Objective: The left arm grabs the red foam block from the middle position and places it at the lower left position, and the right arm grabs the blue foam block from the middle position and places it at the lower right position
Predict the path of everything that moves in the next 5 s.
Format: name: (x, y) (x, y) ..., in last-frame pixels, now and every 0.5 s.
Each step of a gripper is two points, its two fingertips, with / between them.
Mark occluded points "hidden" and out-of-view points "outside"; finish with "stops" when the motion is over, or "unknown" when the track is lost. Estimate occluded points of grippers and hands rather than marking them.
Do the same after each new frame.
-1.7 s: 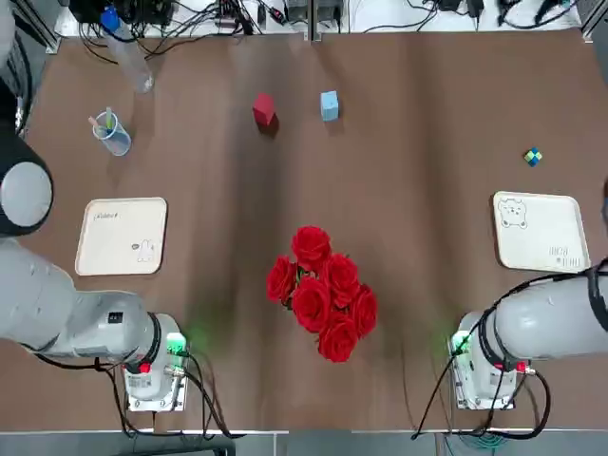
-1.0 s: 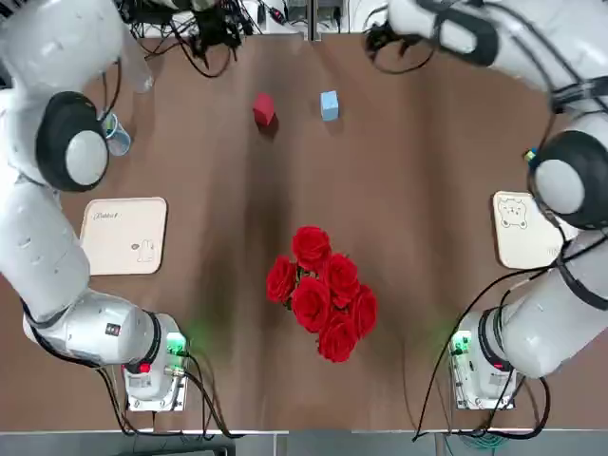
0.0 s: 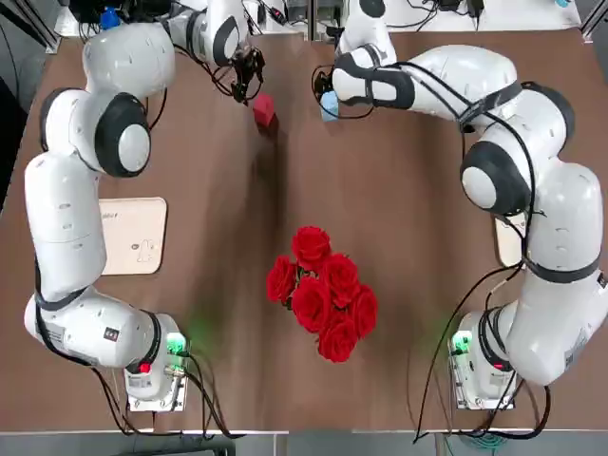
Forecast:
red foam block: (263, 109) (263, 109) (263, 109) (253, 101) (214, 93) (161, 128) (129, 173) (115, 201) (108, 215) (104, 222) (104, 222)
blue foam block: (330, 105) (330, 105) (330, 105) (330, 105) (330, 106) (330, 106) (331, 106) (339, 110) (381, 81) (452, 54) (522, 71)
left gripper: (246, 105)/(262, 83) (252, 110)/(267, 88) (257, 118)/(269, 97) (247, 109)/(259, 90) (207, 101)/(223, 82) (152, 134)/(171, 117) (119, 177)/(139, 163) (104, 207)/(123, 190) (95, 222)/(117, 202) (87, 220)/(113, 199) (84, 177)/(113, 158)
right gripper: (318, 99)/(345, 99) (316, 93)/(343, 95) (319, 91)/(346, 94) (318, 102)/(344, 106) (318, 104)/(343, 107) (321, 104)/(341, 107) (321, 104)/(340, 107) (329, 105)/(349, 108) (371, 71)/(393, 72) (441, 41)/(466, 40) (511, 60)/(538, 57)

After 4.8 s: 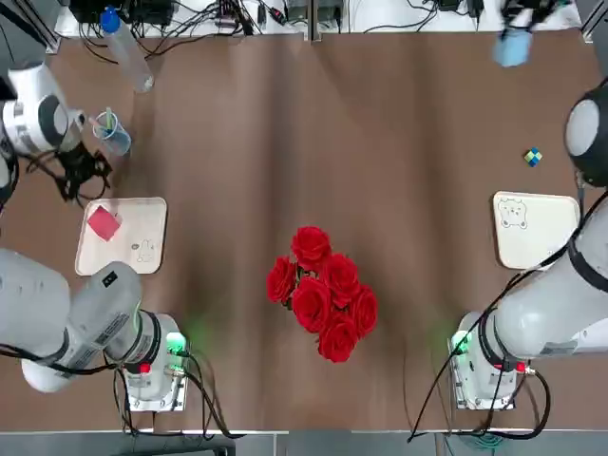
blue foam block: (513, 48) (536, 107) (559, 166) (565, 191) (560, 201) (554, 212) stops
left gripper: (82, 206)/(109, 185) (86, 133)/(118, 118) (91, 60)/(126, 50) (99, 38)/(135, 32) stops
right gripper: (502, 35)/(529, 32) (526, 96)/(551, 93) (551, 158)/(572, 154) (557, 186)/(577, 180) (551, 196)/(573, 190) (546, 205)/(569, 199) (532, 137)/(560, 128) (515, 52)/(547, 42) (521, 30)/(556, 24) (526, 8)/(565, 6) (526, 4)/(566, 3)

